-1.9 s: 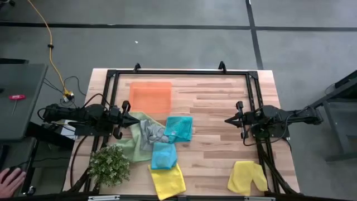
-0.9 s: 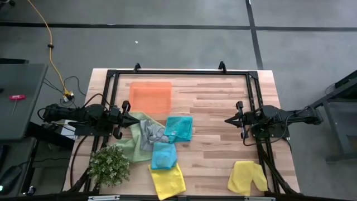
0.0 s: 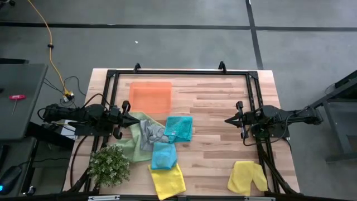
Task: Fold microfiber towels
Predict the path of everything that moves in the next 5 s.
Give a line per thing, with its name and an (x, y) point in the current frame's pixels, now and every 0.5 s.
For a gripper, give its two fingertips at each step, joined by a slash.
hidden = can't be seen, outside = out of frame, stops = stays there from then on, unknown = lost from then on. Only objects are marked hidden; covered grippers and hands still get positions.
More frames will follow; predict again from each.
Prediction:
robot's left gripper: (140, 122)/(140, 122) (140, 122)/(140, 122) (140, 122)/(140, 122) (140, 122)/(140, 122) (140, 122)/(139, 122) (140, 122)/(139, 122) (139, 116)/(139, 116) (148, 114)/(148, 114) (168, 125)/(167, 129) (168, 128)/(167, 135) (164, 130)/(162, 136)
robot's right gripper: (224, 121)/(224, 121) (224, 121)/(224, 121) (224, 121)/(224, 121) (224, 121)/(224, 121) (224, 121)/(224, 121) (224, 121)/(224, 121) (229, 116)/(229, 116) (226, 107)/(226, 107) (218, 110)/(219, 106) stops

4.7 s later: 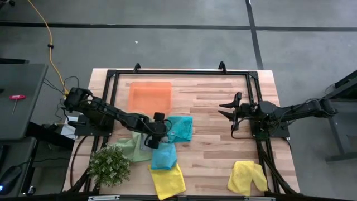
teal microfiber towel: (179, 129) (179, 129) (179, 129) (183, 126) (189, 119) (200, 98) (201, 102) (204, 108) (204, 109) (203, 109) (197, 107)
robot's left gripper: (166, 129)/(165, 136) (166, 129)/(165, 134) (167, 131)/(166, 133) (174, 128)/(174, 128) (195, 93)/(195, 93) (193, 86)/(193, 86) (201, 83)/(201, 83) (209, 94)/(209, 94) (211, 110)/(211, 110) (199, 84)/(199, 84) (195, 89)/(195, 89)
robot's right gripper: (218, 110)/(218, 106) (218, 110)/(218, 106) (218, 110)/(218, 106) (218, 110)/(218, 106) (218, 110)/(218, 106) (217, 111)/(217, 107) (213, 114)/(214, 110) (212, 118)/(213, 114) (218, 124)/(219, 120) (214, 124)/(214, 120) (201, 127)/(201, 123)

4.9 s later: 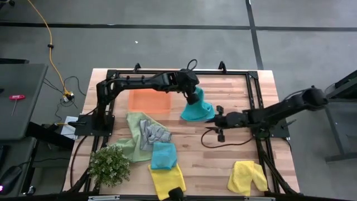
teal microfiber towel: (197, 107) (197, 107) (197, 107) (196, 107) (196, 107) (196, 107) (196, 107) (196, 100) (199, 103) (208, 110) (212, 107)
robot's left gripper: (195, 88)/(195, 88) (195, 89)/(195, 89) (195, 90)/(195, 90) (194, 90)/(194, 90) (195, 90)/(195, 90) (195, 90)/(195, 91) (195, 90)/(195, 90) (189, 79)/(189, 79) (185, 77)/(185, 77) (185, 99)/(185, 99) (185, 93)/(185, 93)
robot's right gripper: (204, 128)/(204, 123) (191, 122)/(191, 118) (183, 119)/(183, 115) (181, 122)/(182, 118) (181, 120)/(181, 116) (181, 119)/(182, 116) (181, 119)/(181, 119) (195, 116)/(195, 116) (216, 101)/(216, 101) (229, 100)/(229, 100) (237, 89)/(237, 89)

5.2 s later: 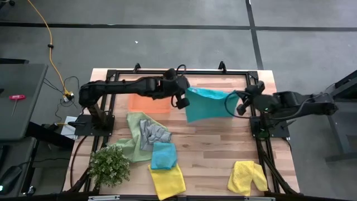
teal microfiber towel: (211, 104) (211, 102) (210, 99) (208, 96) (208, 94) (208, 96) (208, 102) stops
robot's left gripper: (185, 87)/(185, 87) (190, 84)/(190, 84) (189, 77)/(189, 77) (186, 77)/(186, 77) (184, 73)/(184, 73) (185, 80)/(185, 80) (188, 91)/(188, 91) (185, 96)/(185, 96) (186, 97)/(186, 97) (187, 95)/(187, 96) (187, 98)/(187, 102)
robot's right gripper: (236, 93)/(236, 93) (234, 92)/(234, 92) (234, 82)/(234, 82) (231, 77)/(231, 77) (229, 75)/(229, 75) (231, 83)/(231, 83) (230, 96)/(230, 96) (229, 103)/(229, 103) (232, 100)/(232, 100) (232, 100)/(233, 99) (228, 99)/(232, 96)

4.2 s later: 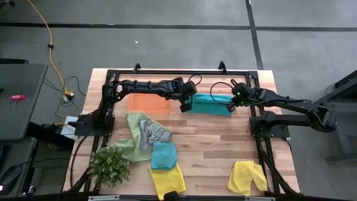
robot's left gripper: (186, 95)/(186, 95) (186, 93)/(187, 97) (186, 97)/(187, 101) (184, 91)/(184, 92) (182, 96)/(182, 96) (186, 103)/(186, 103) (174, 99)/(174, 99) stops
robot's right gripper: (232, 100)/(232, 100) (230, 100)/(233, 98) (224, 98)/(228, 95) (218, 91)/(222, 88) (216, 89)/(220, 85) (208, 94)/(211, 91) (191, 98)/(193, 96) (189, 98)/(191, 96) (188, 100)/(188, 99) (186, 104)/(186, 104) (189, 108)/(189, 108)

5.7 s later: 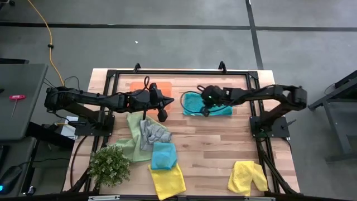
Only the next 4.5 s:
robot's left gripper: (174, 100)/(174, 100) (175, 101)/(175, 101) (177, 101)/(177, 101) (187, 92)/(188, 95) (189, 86)/(190, 91) (188, 87)/(189, 91) (186, 90)/(187, 95) (184, 93)/(184, 97) (188, 95)/(188, 99) (187, 95)/(187, 95)
robot's right gripper: (204, 102)/(204, 102) (221, 102)/(221, 102) (222, 98)/(223, 98) (223, 94)/(225, 93) (220, 95)/(223, 92) stops

